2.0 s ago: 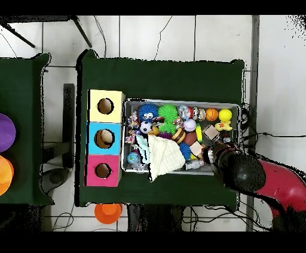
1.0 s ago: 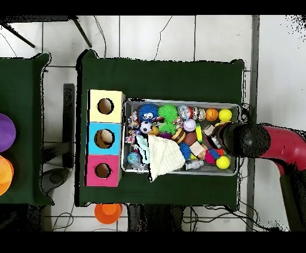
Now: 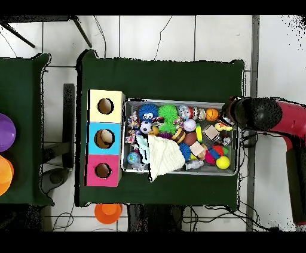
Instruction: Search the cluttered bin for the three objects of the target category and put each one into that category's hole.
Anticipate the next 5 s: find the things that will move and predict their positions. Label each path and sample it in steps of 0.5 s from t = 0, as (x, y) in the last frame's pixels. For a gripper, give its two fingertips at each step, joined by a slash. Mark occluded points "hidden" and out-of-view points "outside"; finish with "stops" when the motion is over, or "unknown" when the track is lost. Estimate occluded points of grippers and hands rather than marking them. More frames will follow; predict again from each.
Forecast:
gripper: (225, 110)/(225, 110) (223, 113)/(228, 105) (223, 114)/(228, 105) (220, 116)/(225, 108) (219, 117)/(225, 109) (221, 117)/(226, 109) (218, 120)/(223, 112) (219, 120)/(224, 112) (220, 121)/(225, 113) (219, 126)/(223, 118) (220, 125)/(224, 117)

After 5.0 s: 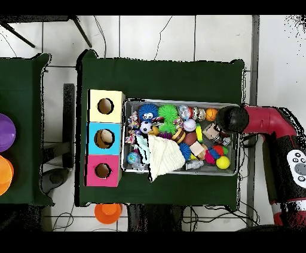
gripper: (220, 125)/(224, 117) (221, 125)/(224, 117) (227, 125)/(230, 116) (242, 125)/(246, 116) (244, 131)/(248, 123) (239, 140)/(243, 132) (239, 145)/(243, 137) (239, 145)/(243, 137) (234, 142)/(238, 135) stops

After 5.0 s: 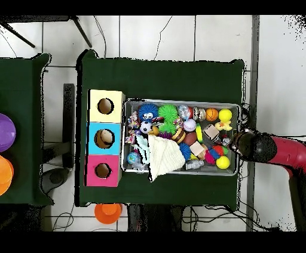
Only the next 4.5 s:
gripper: (233, 142)/(238, 134) (233, 142)/(238, 134) (230, 141)/(235, 133) (224, 138)/(229, 129) (225, 138)/(229, 130) (223, 140)/(227, 132) (222, 136)/(226, 129) (223, 135)/(227, 127) (223, 135)/(227, 127) (225, 133)/(229, 125)

